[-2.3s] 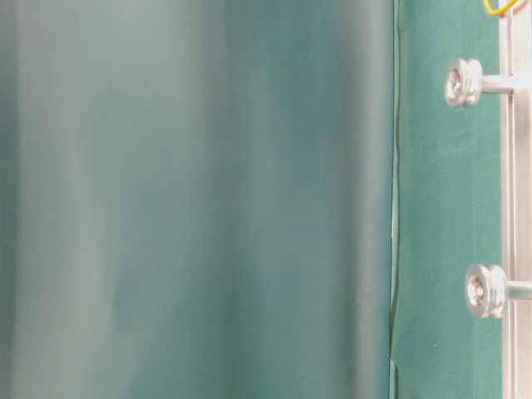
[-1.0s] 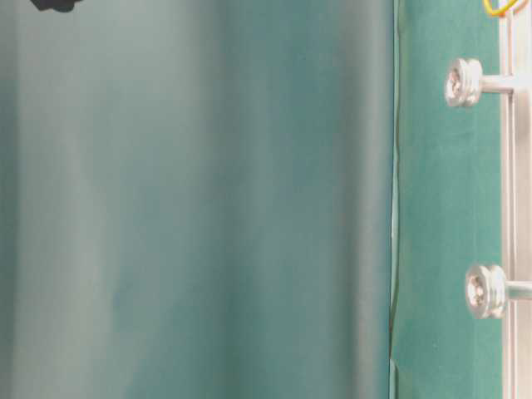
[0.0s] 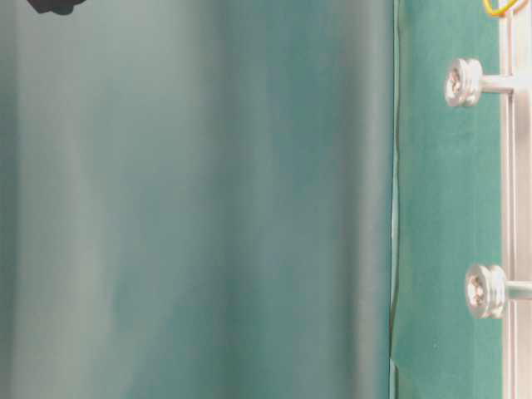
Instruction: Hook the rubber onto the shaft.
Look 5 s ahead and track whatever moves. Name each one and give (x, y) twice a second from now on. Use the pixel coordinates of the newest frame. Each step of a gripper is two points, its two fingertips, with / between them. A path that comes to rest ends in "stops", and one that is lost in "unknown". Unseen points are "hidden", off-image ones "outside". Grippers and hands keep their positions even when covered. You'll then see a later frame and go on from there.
orange rubber belt: (501, 7) (501, 7) (501, 7) (501, 7) (501, 7) (501, 7) (501, 7) (501, 8) (498, 5) (465, 4) (425, 5)

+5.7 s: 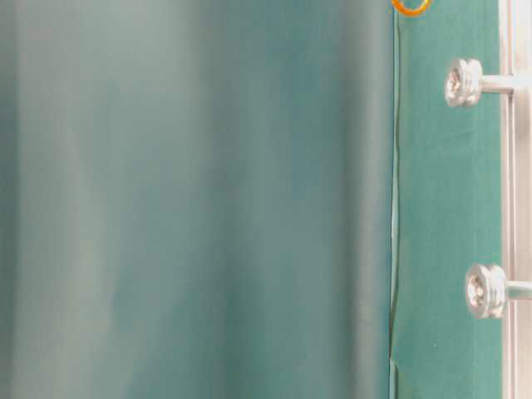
orange rubber belt: (411, 6) (393, 15) (396, 36) (388, 58) (396, 71) (413, 75) (414, 76) (414, 77) (416, 77) (418, 78) (428, 75)
black robot gripper: outside outside outside (375, 18)/(378, 6) (385, 35)/(388, 22) (400, 40)/(403, 28) (404, 42)/(407, 30) (405, 42)/(408, 29) (406, 41)/(409, 29) (407, 41)/(410, 28) (416, 29)/(420, 17)

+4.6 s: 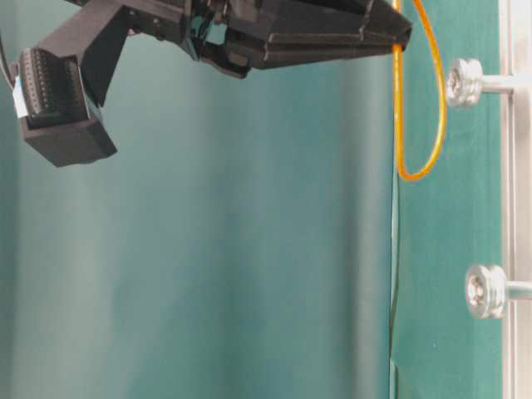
orange rubber belt: (419, 78) (431, 75) (437, 68) (443, 57) (452, 47) (456, 52) (461, 68) (458, 94) (450, 119) (444, 140) (438, 161)
black robot gripper: (407, 41)/(411, 27) (419, 26)/(422, 13) (429, 13)/(432, 4) (434, 6)/(436, 0) outside (483, 15)/(486, 7) (482, 62)/(486, 53) (469, 135)/(475, 125) (452, 188)/(458, 178) (438, 230)/(443, 221) (423, 273)/(429, 263)

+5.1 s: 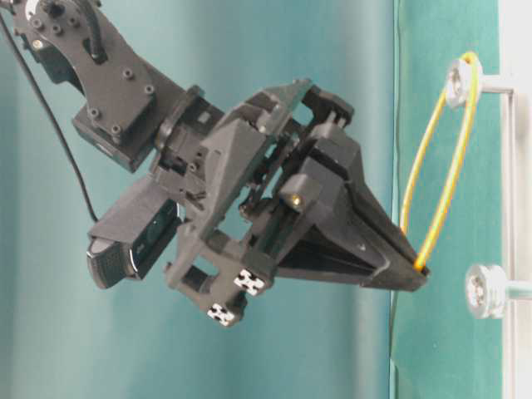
orange rubber belt: (438, 165) (443, 178) (448, 184) (453, 186) (456, 192) (464, 193) (469, 196) (473, 199) (476, 201) (481, 201) (487, 197)
black robot gripper: (423, 281)/(429, 272) (433, 306)/(439, 297) (443, 317)/(448, 308) (454, 321)/(458, 313) (462, 332)/(466, 324) (477, 332)/(481, 324) (487, 341)/(491, 332) (493, 347)/(498, 339) (500, 351)/(504, 341) (511, 351)/(515, 342) (522, 332)/(525, 323)

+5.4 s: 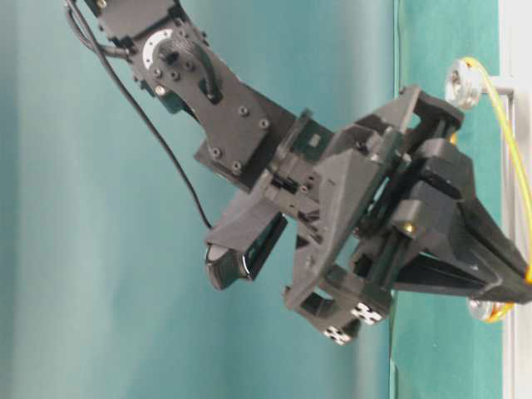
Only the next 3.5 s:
orange rubber belt: (494, 190) (489, 190) (485, 190) (481, 190) stops
black robot gripper: (530, 295)/(530, 287) (526, 266)/(528, 257) (520, 237)/(523, 227) (515, 216)/(520, 199) (517, 227)/(522, 179) (514, 236)/(521, 163) (440, 253)/(456, 181) (341, 264)/(366, 196)

